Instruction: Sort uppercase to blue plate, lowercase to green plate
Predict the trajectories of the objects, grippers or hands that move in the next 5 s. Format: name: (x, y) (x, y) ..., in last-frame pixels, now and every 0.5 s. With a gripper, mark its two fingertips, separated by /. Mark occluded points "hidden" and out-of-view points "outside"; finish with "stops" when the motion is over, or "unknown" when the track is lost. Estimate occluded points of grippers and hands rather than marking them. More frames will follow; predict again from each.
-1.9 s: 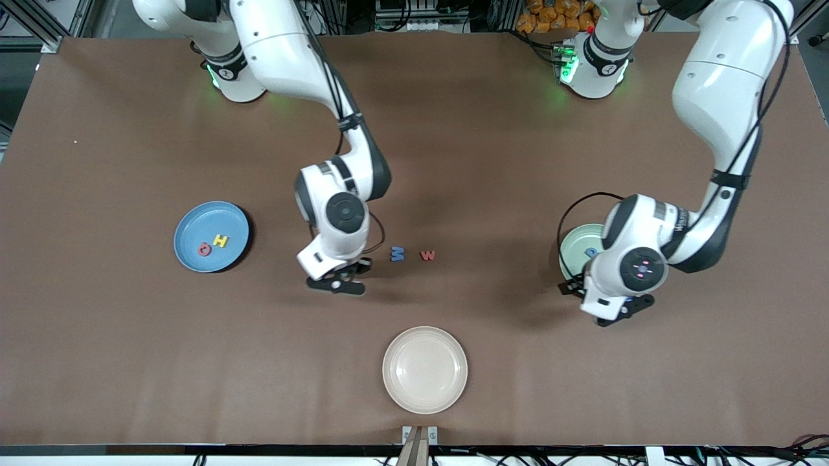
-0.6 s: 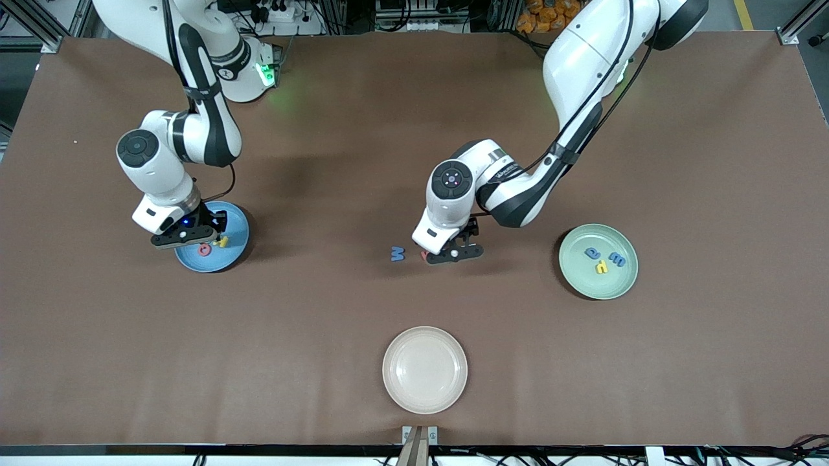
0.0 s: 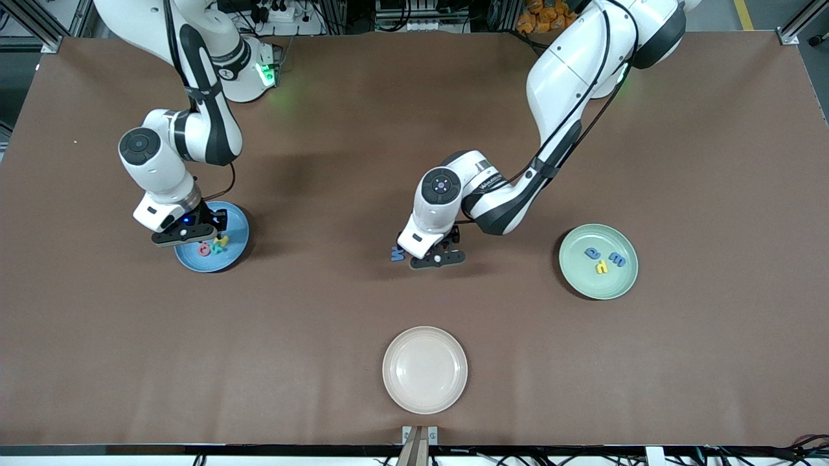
robot's left gripper: (409, 250)/(441, 245) (410, 253)/(443, 246) (413, 252)/(445, 247) (416, 254)/(449, 250) (417, 254)/(449, 250) (419, 255)/(447, 251) (425, 256)/(438, 255) (436, 265)/(449, 263) (508, 270)/(522, 267) (575, 257)/(590, 255) (572, 250)/(604, 246)
robot's right gripper: (200, 240)/(218, 237) (203, 235)/(223, 232) (213, 230)/(234, 226) (223, 229)/(246, 226) (246, 226)/(268, 226) (247, 229)/(268, 230) (250, 230)/(270, 232) (281, 232)/(301, 236) (336, 228)/(356, 230) (374, 234)/(395, 235) (376, 247)/(396, 249)

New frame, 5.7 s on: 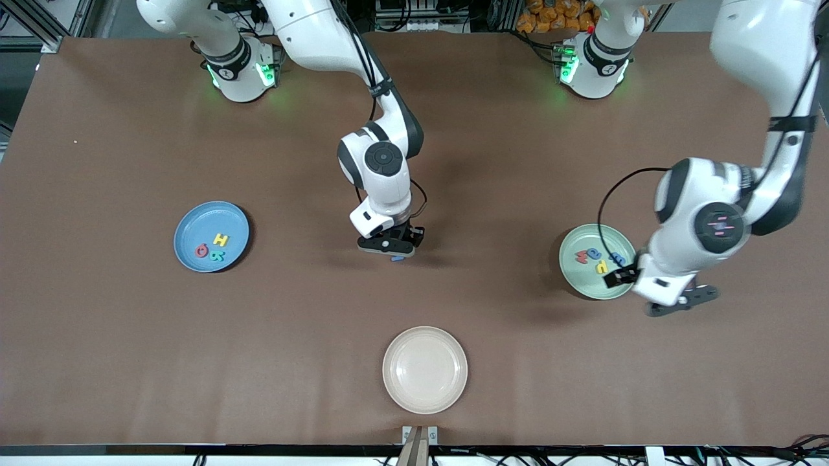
blue letter M: (398, 254) hidden hidden hidden hidden hidden hidden hidden (224, 238) stops
robot's left gripper: (614, 283)/(651, 270) (614, 260)/(648, 243) (606, 217)/(642, 203) (627, 227)/(668, 216) (646, 200)/(694, 195) (674, 170)/(730, 172) (686, 147)/(745, 150) (690, 144)/(749, 146) (688, 144)/(747, 144) (675, 154)/(732, 155) (668, 168)/(724, 169)
robot's right gripper: (388, 248)/(407, 251) (388, 251)/(407, 254) (391, 254)/(407, 256) (394, 256)/(406, 258) (389, 260)/(402, 261) (337, 267)/(351, 266) (241, 256)/(255, 252) (192, 237)/(206, 233) (201, 234)/(217, 230) (192, 242)/(211, 236) (180, 256)/(201, 251)

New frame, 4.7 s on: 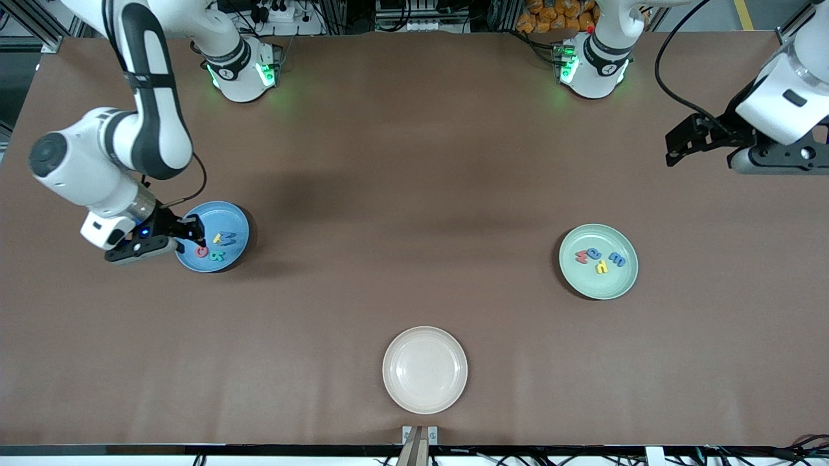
robot's left gripper: (670, 163)/(726, 164) (669, 168)/(725, 169) (669, 168)/(725, 169) (669, 168)/(725, 169) (669, 168)/(725, 169) (670, 168)/(726, 169) (670, 170)/(726, 171) (669, 174)/(725, 175) stops
robot's right gripper: (184, 249)/(204, 244) (164, 253)/(187, 249) (122, 238)/(147, 233) (100, 229)/(127, 222) (90, 225)/(117, 217) (97, 213)/(127, 205) (90, 194)/(124, 187) (82, 188)/(116, 181) (87, 213)/(117, 206) (78, 220)/(106, 211) (76, 219)/(105, 209)

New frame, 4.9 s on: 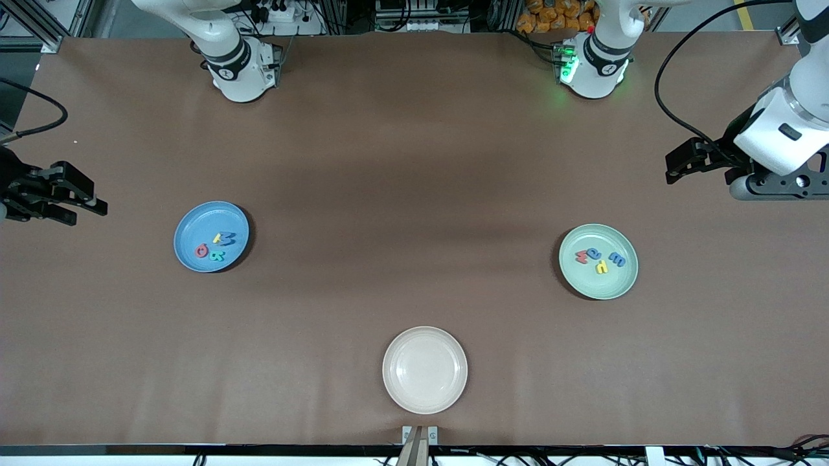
robot's right gripper: (77, 219)/(106, 210) (68, 218)/(98, 209) (53, 211)/(86, 201) (31, 202)/(67, 194) (32, 169)/(69, 164) (36, 158)/(73, 154) (53, 162)/(88, 158) (77, 177)/(109, 173) stops

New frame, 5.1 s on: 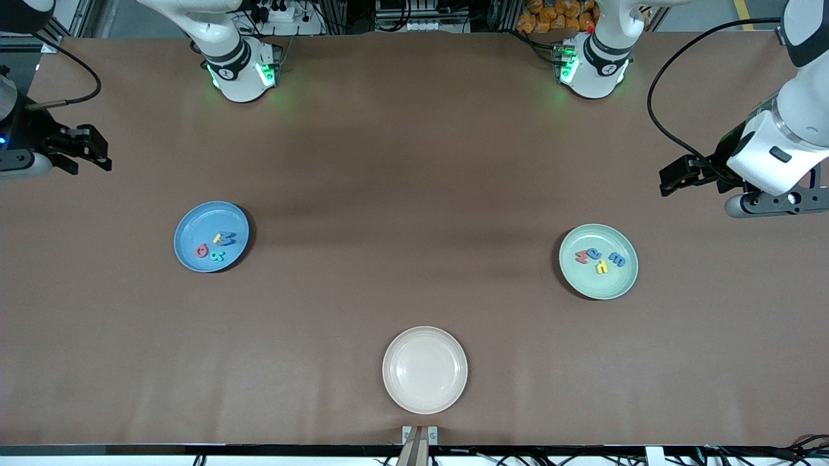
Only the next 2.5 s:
robot's left gripper: (664, 192)/(716, 189) (664, 192)/(716, 189) (664, 192)/(716, 189) (665, 193)/(717, 189) (679, 203)/(733, 198) (682, 205)/(737, 200)
robot's right gripper: (78, 170)/(110, 166) (69, 163)/(100, 160) (49, 165)/(82, 162) (51, 174)/(84, 171) stops

